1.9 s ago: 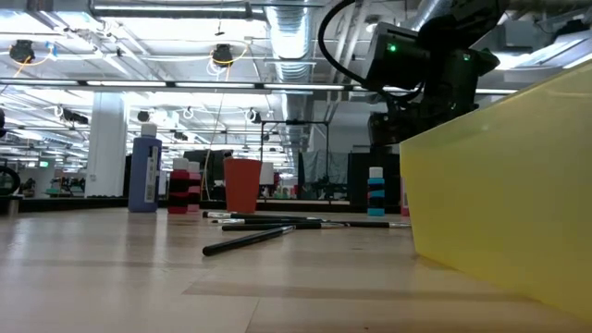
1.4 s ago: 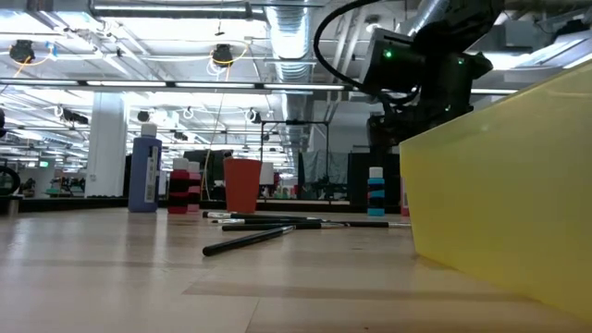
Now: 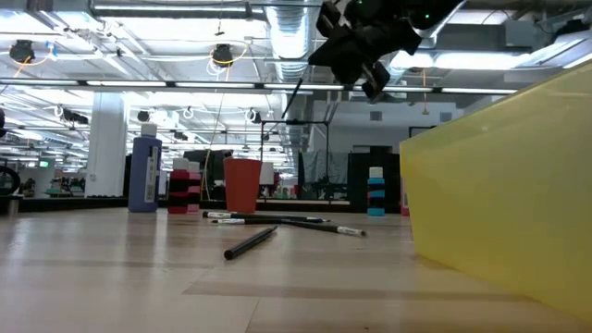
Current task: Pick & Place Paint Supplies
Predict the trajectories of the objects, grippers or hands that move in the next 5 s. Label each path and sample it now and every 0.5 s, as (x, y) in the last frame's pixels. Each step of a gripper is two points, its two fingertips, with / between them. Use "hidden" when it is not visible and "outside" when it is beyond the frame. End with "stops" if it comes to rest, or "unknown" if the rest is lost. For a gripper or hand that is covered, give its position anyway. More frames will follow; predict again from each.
thin black paintbrush: (294, 93) (254, 103) (241, 123) (244, 132) (248, 138) (252, 144) (245, 144) (245, 167) (244, 179) stops
robot's right gripper: (308, 67)/(308, 67) (260, 78)/(260, 78) (242, 98)/(242, 98) (259, 105)/(259, 105) (261, 110)/(261, 110) (252, 117)/(252, 117) (248, 116)/(248, 116) (247, 118)/(249, 121) (241, 84)/(245, 93) (332, 134)/(339, 139) (324, 176)/(336, 181)

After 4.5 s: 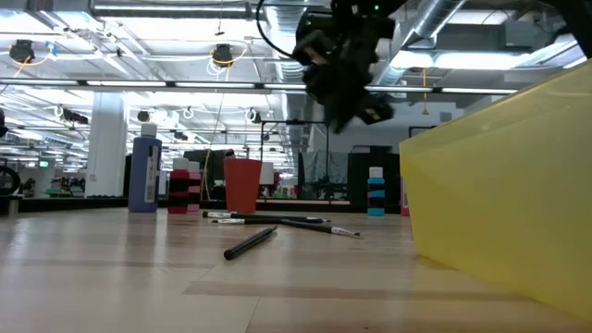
black paintbrush: (298, 219) (298, 219) (298, 219) (298, 219) (298, 219) (298, 219) (300, 219) (309, 186) (272, 125) (254, 104) (250, 133)
robot's right gripper: (332, 134)/(339, 139) (324, 176)/(336, 181) (333, 207)/(342, 209) (336, 224)/(344, 223) (329, 226)/(337, 224) (338, 237)/(344, 234) (342, 231)/(342, 231) (346, 187)/(346, 187) (284, 85)/(284, 85) (264, 83)/(264, 83) (252, 108)/(252, 108)

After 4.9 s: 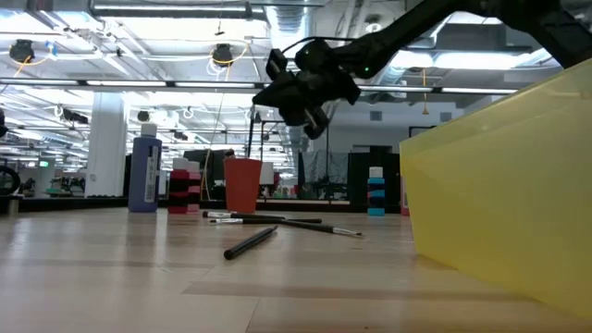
black paintbrush: (251, 131) (245, 138) (245, 149) (244, 169) (243, 179) stops
robot's right gripper: (254, 103)/(254, 103) (249, 112)/(249, 112) (247, 113)/(247, 114) (242, 103)/(245, 109) (240, 42)/(242, 50) (339, 112)/(344, 116) (353, 169)/(367, 172) (366, 216)/(384, 216) (356, 232)/(375, 232) (371, 253)/(386, 251) (382, 255)/(383, 255)

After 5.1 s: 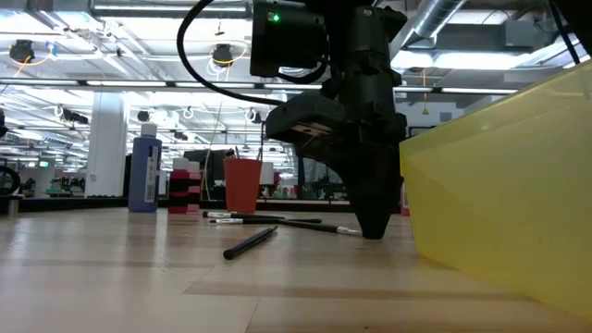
black paintbrush with silver ferrule: (324, 228) (335, 191) (333, 208) (331, 224) (383, 231) hidden hidden hidden hidden hidden hidden
robot's right gripper: (384, 251)/(384, 251) (388, 164)/(388, 164) (317, 105)/(317, 105) (308, 110)/(308, 110) (381, 180)/(396, 179) (402, 209)/(425, 203) (463, 223)/(494, 217) (484, 241)/(514, 235) (501, 227)/(530, 218) (512, 246)/(544, 238) (498, 246)/(521, 241)

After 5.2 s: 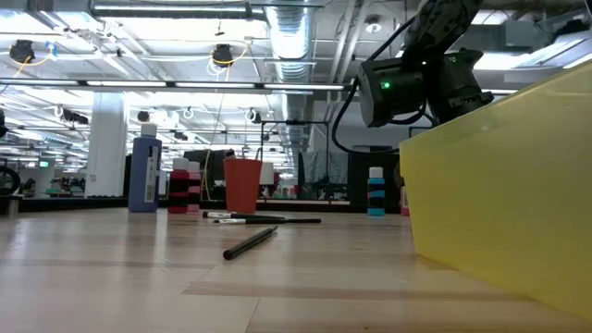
robot's right gripper: (492, 246)/(515, 241) (448, 215)/(468, 213) (502, 225)/(527, 221) (503, 235)/(528, 231) (500, 238)/(522, 236) (505, 232)/(517, 230) (522, 236)/(547, 232) (493, 238)/(512, 236) (468, 220)/(485, 217) (514, 239)/(535, 236) (484, 235)/(502, 233)

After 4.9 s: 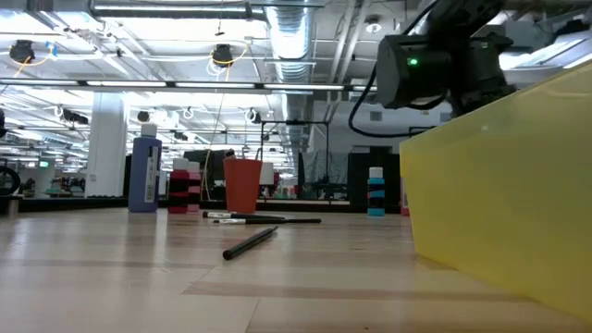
black paintbrush with silver ferrule: hidden hidden hidden hidden hidden hidden hidden (286, 100) (260, 114) (247, 139) (244, 173)
robot's right gripper: (494, 237)/(513, 235) (454, 231)/(470, 230) (433, 214)/(449, 214) (450, 234)/(467, 233) (456, 242)/(461, 242) (429, 230)/(429, 230) (344, 166)/(344, 166) (286, 81)/(286, 81) (265, 88)/(265, 88) (249, 116)/(249, 116) (246, 102)/(256, 104)

